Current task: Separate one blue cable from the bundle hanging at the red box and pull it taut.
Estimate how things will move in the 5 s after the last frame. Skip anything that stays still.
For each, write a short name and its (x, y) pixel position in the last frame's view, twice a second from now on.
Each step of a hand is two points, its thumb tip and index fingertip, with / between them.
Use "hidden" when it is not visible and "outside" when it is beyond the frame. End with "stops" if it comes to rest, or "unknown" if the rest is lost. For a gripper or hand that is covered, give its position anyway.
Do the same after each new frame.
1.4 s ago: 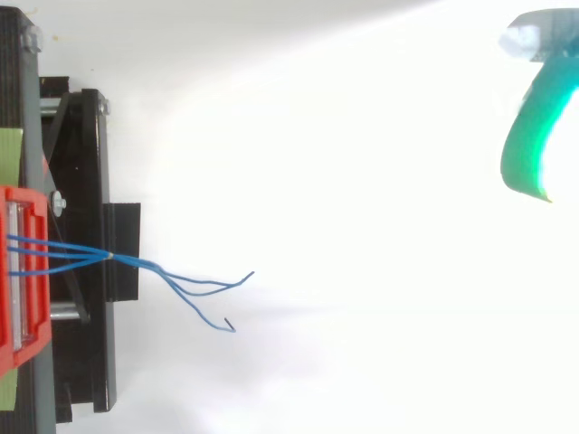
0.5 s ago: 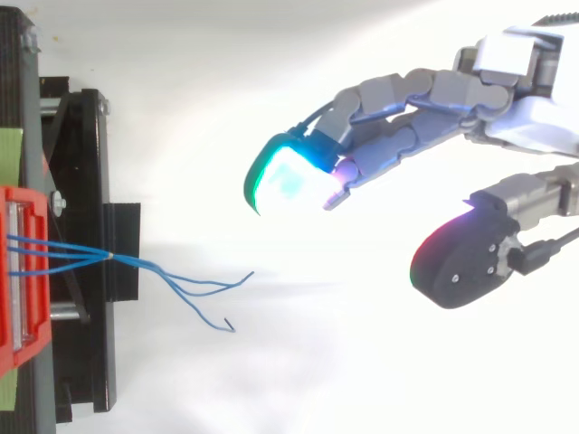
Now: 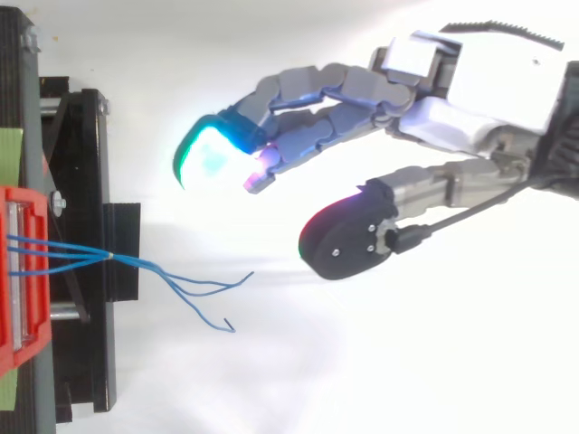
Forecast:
blue cable with hooked end: (141, 265) (141, 265) (141, 265) (141, 265) (144, 269) (153, 274) (164, 242) (188, 206) (213, 187) (232, 199) (239, 216)
blue cable: (132, 259) (132, 259) (132, 259) (133, 260) (141, 266) (153, 270) (166, 237) (191, 191) (217, 162) (234, 157) (236, 148)
blue cable: (131, 262) (131, 262) (131, 262) (132, 263) (138, 267) (149, 270) (161, 237) (184, 192) (208, 163) (224, 158) (226, 154)
five-fingered robot hand: (302, 250)/(196, 187) (260, 270)/(174, 215) (217, 291)/(152, 242) (180, 310)/(133, 270) (169, 320)/(126, 297) (159, 315)/(128, 303) (145, 283)/(127, 282) (150, 250)/(137, 238) (149, 216)/(145, 209) (146, 202)/(147, 205) (153, 217)/(147, 206)

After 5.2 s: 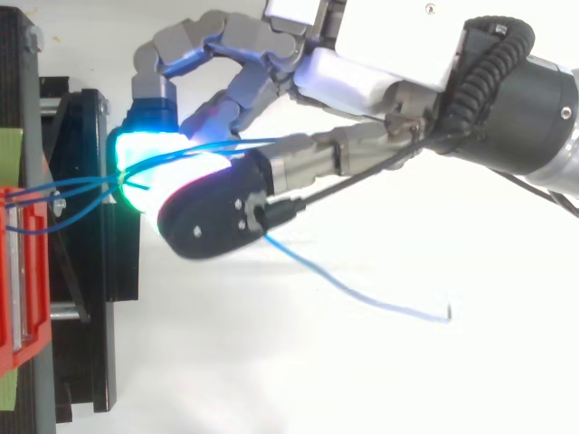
blue cable with hooked end: (242, 223) (236, 223) (230, 223) (228, 230) (225, 226) (213, 222) (172, 263) (142, 313) (143, 321) (137, 319) (132, 324)
blue cable: (237, 145) (238, 151) (239, 157) (240, 155) (239, 157) (237, 169) (238, 181) (244, 203) (228, 225) (247, 217) (245, 224)
blue cable: (227, 152) (229, 156) (230, 161) (231, 157) (230, 159) (229, 170) (232, 180) (238, 205) (221, 228) (239, 221) (209, 233)
five-fingered robot hand: (157, 223)/(147, 206) (150, 212)/(149, 208) (144, 201)/(152, 210) (148, 217)/(153, 211) (146, 221)/(150, 213) (136, 213)/(146, 218) (150, 268)/(141, 232) (149, 263)/(141, 248) (141, 265)/(144, 256) (134, 223)/(147, 264) (146, 278)/(148, 267)

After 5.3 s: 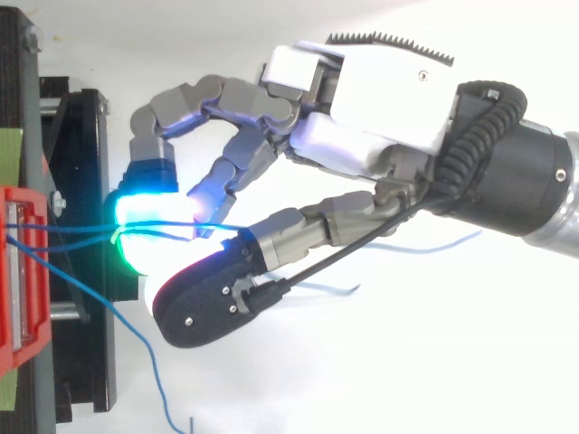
blue cable with hooked end: (129, 326) (120, 320) (119, 323) (115, 320) (115, 322) (112, 321) (112, 321) (109, 324) (104, 320) (103, 312) (103, 307)
blue cable: (244, 229) (246, 234) (244, 237) (246, 241) (224, 256) (246, 259) (236, 266) (239, 265) (240, 257) (237, 259) (237, 267)
blue cable: (191, 241) (236, 238) (229, 245) (235, 243) (214, 254) (235, 256) (224, 264) (229, 267) (232, 264) (229, 265) (227, 271)
five-fingered robot hand: (153, 310)/(148, 269) (147, 276)/(148, 272) (154, 319)/(149, 276) (143, 274)/(150, 280) (153, 327)/(154, 288) (139, 280)/(157, 295) (150, 322)/(159, 297) (152, 328)/(160, 305) (145, 317)/(164, 308) (144, 317)/(168, 307) (148, 323)/(171, 308)

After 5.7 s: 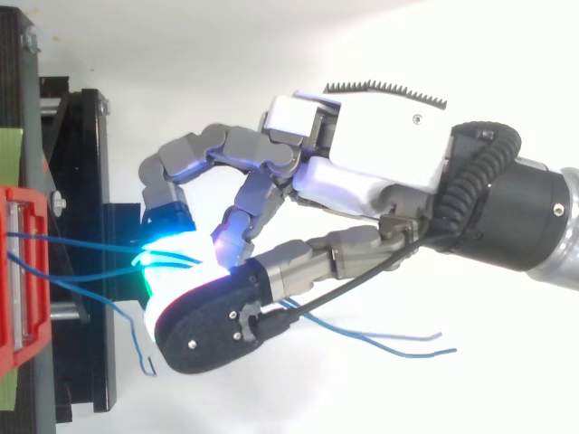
blue cable: (236, 278) (231, 276) (228, 276) (232, 279) (227, 275) (230, 287) (235, 282) (230, 280) (234, 287) (234, 293) (229, 299)
blue cable: (225, 278) (222, 276) (219, 276) (219, 278) (222, 276) (217, 278) (226, 280) (224, 281) (226, 285) (223, 290) (216, 297)
five-fingered robot hand: (154, 332)/(175, 310) (149, 320)/(175, 310) (147, 314)/(174, 310) (152, 322)/(174, 311) (145, 303)/(174, 311) (151, 320)/(173, 312) (141, 280)/(172, 310) (144, 297)/(174, 314) (153, 318)/(170, 317) (149, 315)/(166, 319) (142, 308)/(165, 323)

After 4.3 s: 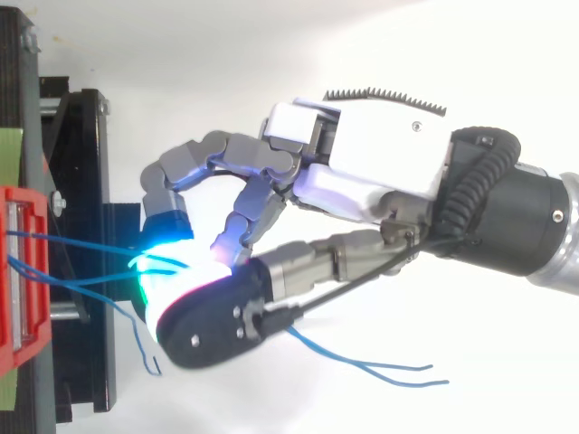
blue cable: (235, 292) (232, 295) (225, 305) (218, 314) (218, 319) (213, 316) (206, 315) (207, 316) (210, 316) (213, 314) (217, 312)
blue cable: (225, 288) (219, 293) (211, 303) (202, 313) (206, 319) (202, 323) (191, 334) (169, 351) (157, 349) stops
five-fingered robot hand: (157, 328)/(166, 318) (138, 295)/(166, 319) (147, 329)/(164, 329) (155, 363)/(163, 338) (154, 338)/(162, 342) (153, 347)/(163, 342) (161, 372)/(164, 342) (176, 398)/(164, 342) (151, 341)/(162, 343) (153, 350)/(161, 343) (155, 359)/(160, 343)

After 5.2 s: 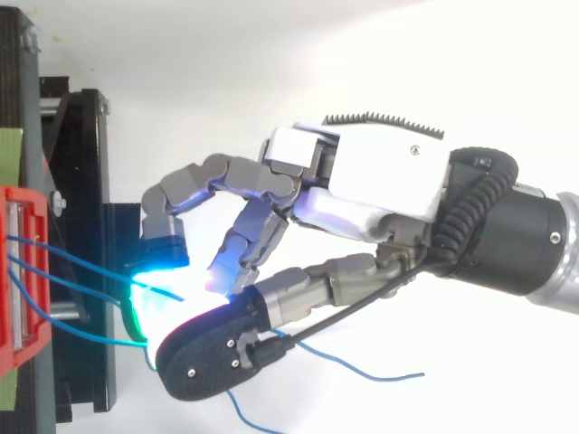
blue cable: (218, 311) (212, 310) (211, 316) (200, 318) (199, 309) (196, 301) (196, 303) (199, 304) (192, 296) stops
blue cable: (157, 348) (153, 349) (149, 350) (146, 351) (145, 344) stops
five-fingered robot hand: (156, 363)/(160, 343) (153, 350)/(158, 344) (149, 344)/(157, 347) (154, 355)/(153, 348) (150, 331)/(145, 342) (142, 333)/(147, 337) (144, 341)/(146, 338) (145, 336)/(146, 339) (142, 334)/(146, 337) (141, 339)/(148, 339) (142, 341)/(150, 341)

